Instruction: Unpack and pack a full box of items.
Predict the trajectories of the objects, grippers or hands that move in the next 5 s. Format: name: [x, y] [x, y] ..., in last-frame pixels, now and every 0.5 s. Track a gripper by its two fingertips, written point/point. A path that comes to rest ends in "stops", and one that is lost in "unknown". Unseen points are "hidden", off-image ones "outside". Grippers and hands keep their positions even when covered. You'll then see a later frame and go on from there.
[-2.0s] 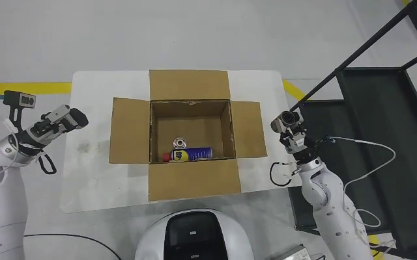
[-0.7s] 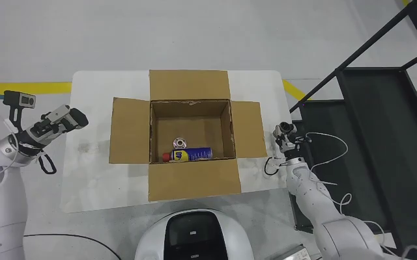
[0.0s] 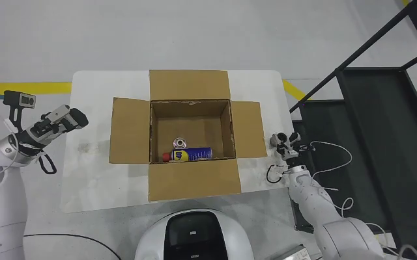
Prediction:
robot's left gripper: [87, 113]/[65, 108] [87, 113]/[65, 108] [87, 113]/[65, 108] [87, 113]/[65, 108] [87, 113]/[65, 108] [87, 113]/[65, 108] [87, 113]/[65, 108] [87, 113]/[65, 108] [82, 111]/[62, 105] [69, 106]/[46, 97] [69, 106]/[46, 97]
robot's right gripper: [271, 135]/[292, 132] [275, 124]/[304, 113] [252, 129]/[284, 109] [252, 129]/[284, 109] [207, 135]/[233, 103] [197, 140]/[221, 109] [191, 136]/[212, 103] [181, 152]/[187, 116] [181, 152]/[187, 117] [178, 151]/[180, 117] [175, 151]/[177, 128]

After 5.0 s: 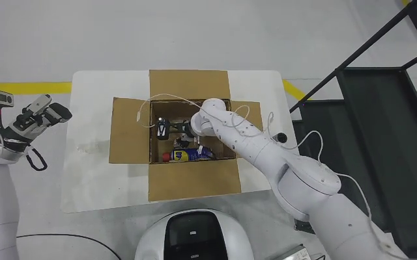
round silver metal flange: [180, 144] [180, 144] [180, 144] [180, 143] [180, 140] [180, 136] [181, 133] [181, 131] hidden hidden hidden
robot's right gripper: [175, 151]/[177, 128] [175, 153]/[177, 133] [176, 151]/[178, 136] [178, 148]/[180, 137] [178, 143]/[178, 141] [177, 139]/[178, 136] [175, 138]/[175, 135] [180, 133]/[180, 130] [199, 135]/[200, 131] [202, 131]/[204, 127] [207, 129]/[208, 125]

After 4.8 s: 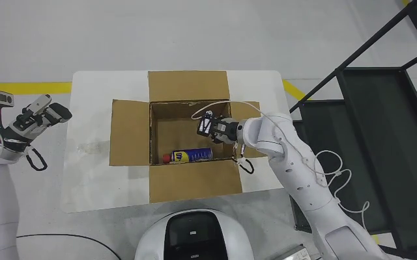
round silver metal flange: hidden [242, 123] [256, 136] [271, 148] [282, 153] [282, 150] [282, 150] [282, 150] [282, 150] [282, 150] hidden
robot's right gripper: [202, 131]/[204, 127] [235, 127]/[237, 124] [275, 137]/[277, 135] [273, 157]/[275, 155] [279, 152]/[282, 151] [280, 148]/[283, 147] [280, 147]/[306, 142] [273, 127]/[299, 115] [230, 135]/[248, 102] [220, 137]/[236, 103] [202, 148]/[206, 110]

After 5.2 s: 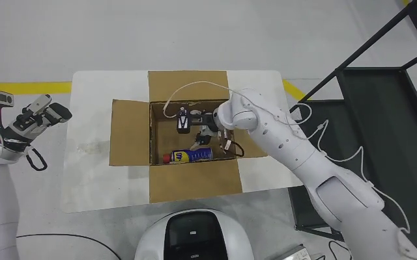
blue spray can with red cap: [188, 155] [188, 155] [188, 155] [189, 154] [192, 151] [190, 144] [186, 137] [182, 130] [196, 122] [200, 120] [200, 120]
robot's right gripper: [193, 152]/[193, 116] [184, 160]/[182, 127] [182, 165]/[179, 133] [184, 164]/[183, 133] [187, 157]/[188, 126] [185, 153]/[186, 135] [178, 144]/[177, 130] [172, 138]/[170, 122] [193, 138]/[193, 117] [195, 135]/[196, 114] [195, 135]/[196, 114]

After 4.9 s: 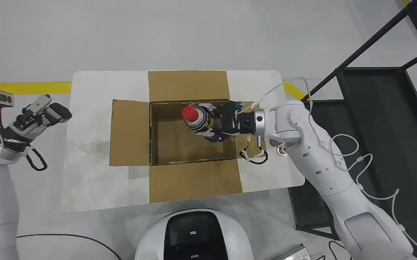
blue spray can with red cap: [200, 120] [200, 120] [250, 122] [281, 141] [281, 141] [286, 153] [280, 154] [277, 156] [277, 159] [277, 159] [282, 158]
robot's right gripper: [195, 135]/[196, 114] [195, 135]/[196, 114] [242, 132]/[249, 111] [274, 149]/[285, 132] [274, 149]/[286, 132] [284, 162]/[296, 152] [273, 152]/[285, 144] [269, 154]/[280, 146] [265, 175]/[288, 156] [266, 167]/[288, 150] [267, 160]/[277, 152]

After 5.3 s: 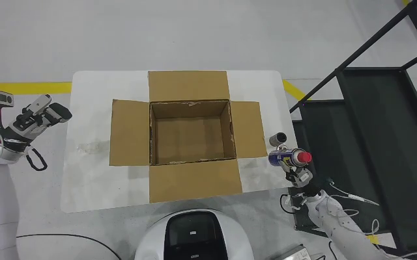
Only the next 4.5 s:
blue spray can with red cap: [289, 157] [283, 142] [265, 139] [254, 137] [225, 129] [203, 133] [192, 148] [190, 155] stops
robot's right gripper: [279, 160]/[290, 150] [271, 150]/[282, 133] [243, 149]/[250, 128] [243, 149]/[250, 128] [223, 145]/[226, 124] [199, 148]/[201, 131] [198, 157]/[200, 126] [211, 141]/[222, 104] [260, 148]/[280, 118] [261, 149]/[281, 119]

